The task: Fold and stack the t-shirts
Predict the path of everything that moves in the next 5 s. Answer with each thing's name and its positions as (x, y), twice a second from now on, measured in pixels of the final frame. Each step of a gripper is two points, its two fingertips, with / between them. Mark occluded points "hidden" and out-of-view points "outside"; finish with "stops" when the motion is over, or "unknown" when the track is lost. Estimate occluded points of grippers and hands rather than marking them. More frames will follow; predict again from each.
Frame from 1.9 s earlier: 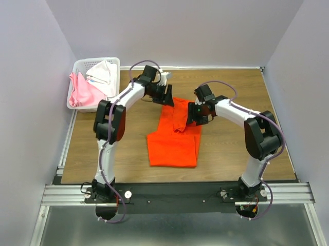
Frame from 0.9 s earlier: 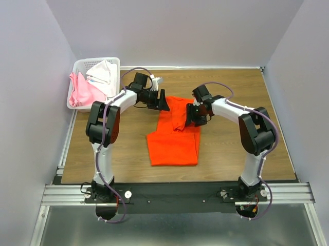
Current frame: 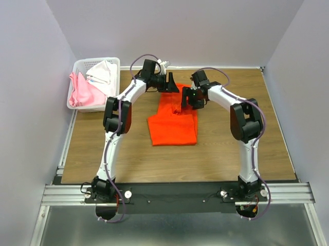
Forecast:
robot's left gripper: (172, 91)/(179, 91) (159, 102)/(167, 103) (147, 117)/(157, 117) (145, 118)/(156, 118) (151, 120)/(161, 120) (157, 121)/(158, 121) (160, 114)/(160, 114) (167, 113)/(167, 113) (171, 113)/(171, 113) (169, 113)/(169, 113) (163, 107)/(170, 108)
robot's right gripper: (181, 108)/(192, 109) (184, 114)/(195, 115) (184, 116)/(192, 116) (185, 116)/(191, 116) (185, 116)/(191, 116) (186, 116)/(190, 116) (189, 115)/(189, 115) (190, 116)/(192, 116) (194, 120)/(194, 120) (196, 119)/(196, 119) (191, 120)/(201, 121)

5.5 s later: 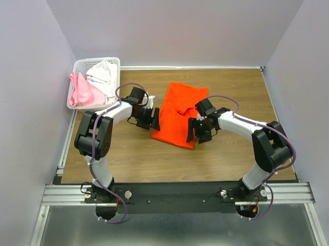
orange t-shirt: (180, 115) (180, 115) (180, 115) (181, 115) (182, 117) (182, 118) (180, 119) (177, 127) (177, 129) (178, 128) (177, 122)
robot's left gripper: (150, 129)/(160, 130) (150, 129)/(160, 130) (149, 134)/(157, 135) (152, 138)/(155, 138) (155, 140)/(155, 140) (154, 141)/(154, 141) (151, 137)/(151, 137) (149, 139)/(149, 139) (151, 136)/(151, 136) (154, 126)/(154, 126) (150, 101)/(162, 99)
robot's right gripper: (188, 141)/(199, 142) (185, 144)/(196, 145) (186, 145)/(194, 146) (188, 146)/(193, 147) (192, 149)/(192, 149) (196, 150)/(196, 150) (197, 146)/(197, 146) (200, 145)/(200, 145) (200, 146)/(200, 146) (201, 132)/(201, 132) (189, 102)/(202, 106)

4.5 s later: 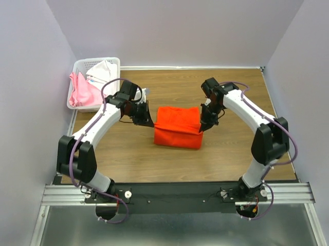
orange t-shirt: (178, 128) (177, 122) (177, 122) (177, 122) (178, 123) (179, 123) (185, 118) (203, 100) (225, 92) (239, 88) (243, 87)
robot's left gripper: (154, 126)/(154, 126) (150, 101)/(162, 98) (148, 113)/(160, 111) (150, 120)/(160, 119) (157, 126)/(160, 126) (160, 128)/(163, 128) (156, 115)/(167, 116) (153, 100)/(165, 101) (148, 92)/(161, 92) (146, 87)/(160, 86) (146, 88)/(159, 86)
robot's right gripper: (201, 132)/(201, 132) (189, 102)/(202, 106) (195, 115)/(208, 118) (195, 123)/(207, 127) (191, 123)/(201, 127) (194, 126)/(194, 126) (199, 121)/(199, 121) (219, 102)/(219, 102) (239, 97)/(239, 97) (254, 92)/(254, 92) (261, 91)/(261, 91)

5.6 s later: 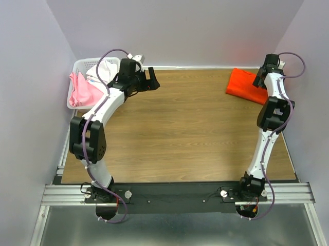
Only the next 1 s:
robot's left gripper: (144, 86)/(158, 85) (139, 83)/(153, 81) (130, 81)/(146, 80)
robot's right gripper: (259, 88)/(273, 93) (246, 81)/(262, 85) (210, 89)/(226, 92)

